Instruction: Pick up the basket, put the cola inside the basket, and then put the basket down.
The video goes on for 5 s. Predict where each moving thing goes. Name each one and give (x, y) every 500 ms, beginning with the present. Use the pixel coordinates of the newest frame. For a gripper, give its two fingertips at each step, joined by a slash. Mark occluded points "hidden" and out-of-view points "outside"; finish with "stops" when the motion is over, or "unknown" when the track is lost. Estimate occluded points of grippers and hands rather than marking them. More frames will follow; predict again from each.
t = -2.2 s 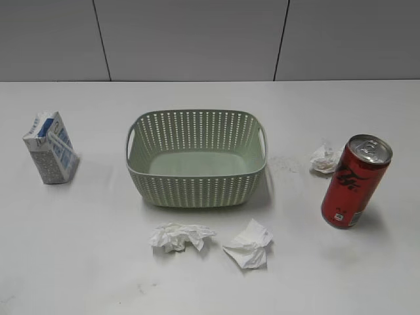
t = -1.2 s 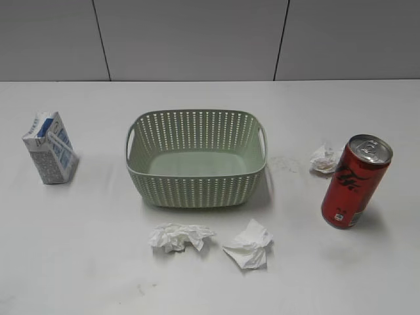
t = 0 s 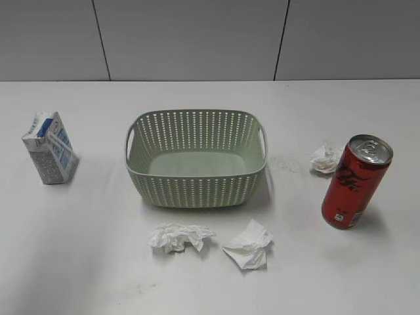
green perforated plastic basket: (196, 159) (196, 159) (196, 159) (196, 159) (196, 159) (196, 159) (196, 159) (203, 164) (207, 142) (183, 155) (169, 151)
robot's left gripper: outside (15, 68)/(63, 73) (81, 118)/(122, 120) (99, 138)/(135, 141) (105, 143)/(140, 147) (111, 149)/(146, 151) (121, 164)/(151, 165) (142, 164)/(142, 164) (146, 152)/(146, 152) (118, 159)/(118, 159) (94, 155)/(94, 155)

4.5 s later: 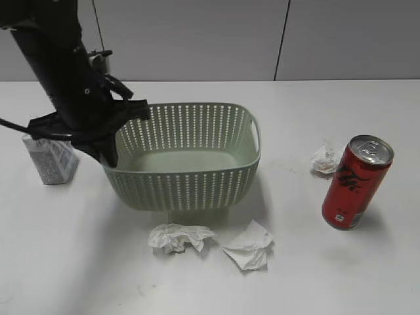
green perforated plastic basket: (182, 156) (168, 150) (163, 149) (161, 150) (159, 156) (158, 160) (164, 156) (182, 145) (191, 142) (199, 139) (198, 144)
red cola can: (356, 182) (356, 182) (356, 182) (356, 182) (356, 182) (356, 182) (371, 173) (361, 52) (300, 81) (236, 117) (218, 133)
robot's left gripper: (117, 161)/(117, 161) (94, 155)/(94, 155) (94, 155)/(94, 155) (92, 157)/(92, 157) (88, 162)/(88, 162) (85, 166)/(85, 166) (91, 164)/(91, 164) (114, 152)/(114, 152) (136, 144)/(136, 144) (140, 143)/(140, 143) (133, 146)/(133, 146)
robot's right gripper: outside outside outside (361, 142)/(410, 138) (341, 158)/(389, 154) (337, 179)/(375, 176) (353, 177)/(389, 169) (345, 47)/(385, 37) (236, 37)/(274, 22) (207, 112)/(236, 97) (201, 132)/(228, 116)

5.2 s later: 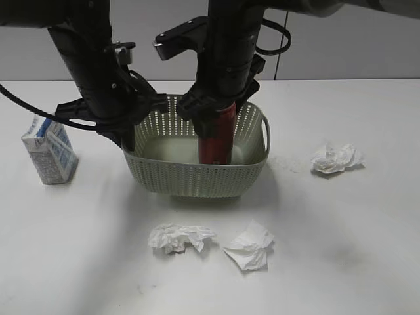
green perforated plastic basket: (197, 146) (195, 152) (207, 154) stops
red cola can: (217, 136) (237, 146) (248, 143) (250, 144) stops
robot's left gripper: (133, 146)/(133, 146) (131, 150)/(131, 150) (147, 160)/(147, 160) (147, 159)/(158, 158) (115, 131)/(157, 126) (6, 64)/(53, 58) outside outside stops
robot's right gripper: (203, 134)/(228, 117) (193, 118)/(224, 97) (273, 35)/(309, 27) (305, 25)/(340, 19) (310, 27)/(347, 21) (397, 80)/outside outside outside outside outside outside

